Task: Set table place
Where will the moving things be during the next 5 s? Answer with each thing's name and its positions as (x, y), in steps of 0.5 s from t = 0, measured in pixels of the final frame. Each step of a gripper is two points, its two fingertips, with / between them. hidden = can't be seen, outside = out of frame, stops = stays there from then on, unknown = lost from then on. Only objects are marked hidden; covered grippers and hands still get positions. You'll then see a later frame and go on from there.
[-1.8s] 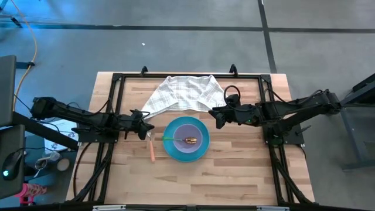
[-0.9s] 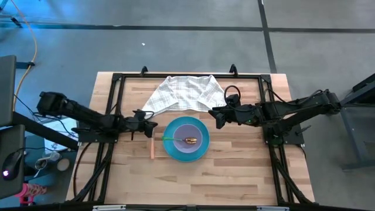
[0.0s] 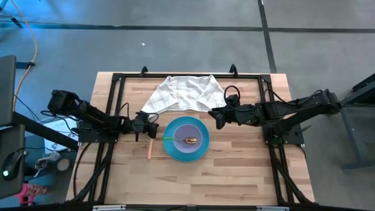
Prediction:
robot's left gripper: (159, 125)/(159, 125) (157, 123)/(160, 125) (155, 129)/(156, 130) (135, 139)/(135, 139) (138, 150)/(138, 150) (144, 154)/(144, 154) (145, 155)/(145, 155) (151, 156)/(151, 156) (146, 149)/(146, 149) (144, 119)/(144, 119) (138, 109)/(138, 109)
robot's right gripper: (208, 112)/(212, 110) (208, 113)/(211, 111) (208, 116)/(211, 113) (208, 117)/(211, 114) (208, 117)/(211, 114) (211, 115)/(213, 112) (211, 116)/(213, 113) (211, 117)/(213, 113) (213, 117)/(214, 113) (234, 110)/(234, 110) (230, 110)/(230, 110)

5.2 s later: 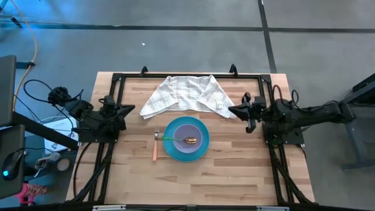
robot's left gripper: (135, 107)/(135, 107) (136, 108)/(136, 108) (141, 113)/(141, 113) (147, 111)/(147, 111) stops
robot's right gripper: (229, 108)/(229, 108) (238, 101)/(238, 101) (238, 101)/(238, 101) (237, 102)/(237, 102) (234, 108)/(234, 108) (234, 110)/(234, 110) stops

